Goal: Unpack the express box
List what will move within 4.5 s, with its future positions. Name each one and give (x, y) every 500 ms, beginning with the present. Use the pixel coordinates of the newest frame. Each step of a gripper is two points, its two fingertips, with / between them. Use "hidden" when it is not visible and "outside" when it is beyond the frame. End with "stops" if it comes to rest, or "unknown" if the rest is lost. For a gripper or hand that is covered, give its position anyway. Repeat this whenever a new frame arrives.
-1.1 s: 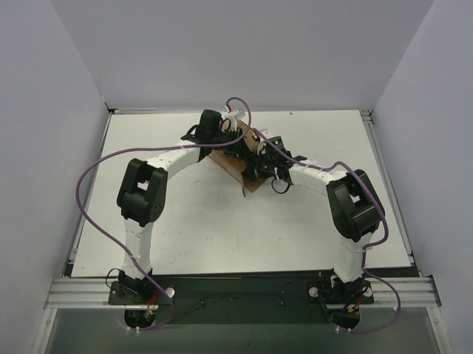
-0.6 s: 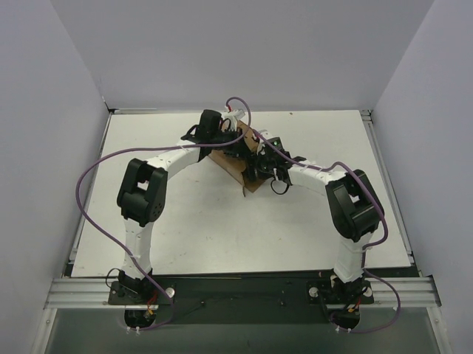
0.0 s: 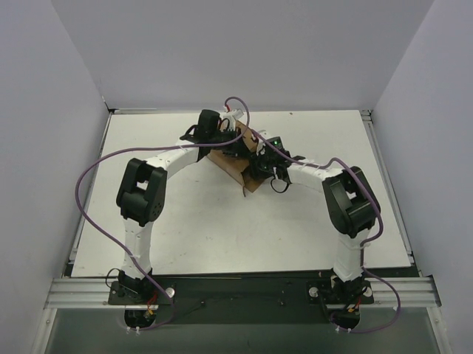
brown cardboard box: (239, 157) (240, 157) (240, 157) (241, 156) (247, 152) (254, 159) (256, 171) (248, 160) (245, 159) (244, 159)
long silver-gray packet: hidden (270, 176) (280, 182) (291, 183) (318, 177) (344, 181) (356, 195) stops
robot's left gripper: (253, 156)/(253, 156) (253, 157)/(253, 157) (254, 157)/(254, 157) (253, 157)/(253, 157) (251, 153)/(251, 153) (245, 134)/(245, 134) (240, 141)/(240, 141) (238, 138)/(239, 130) (207, 108)/(223, 108) (148, 86)/(169, 88)
robot's right gripper: (252, 174)/(260, 171) (282, 194)/(298, 188) (271, 188)/(287, 178) (273, 185)/(281, 179) (295, 181)/(301, 179) (343, 183)/(356, 182) (335, 181)/(362, 180) (331, 165)/(361, 165) (340, 146)/(372, 152) (358, 89)/(399, 92)

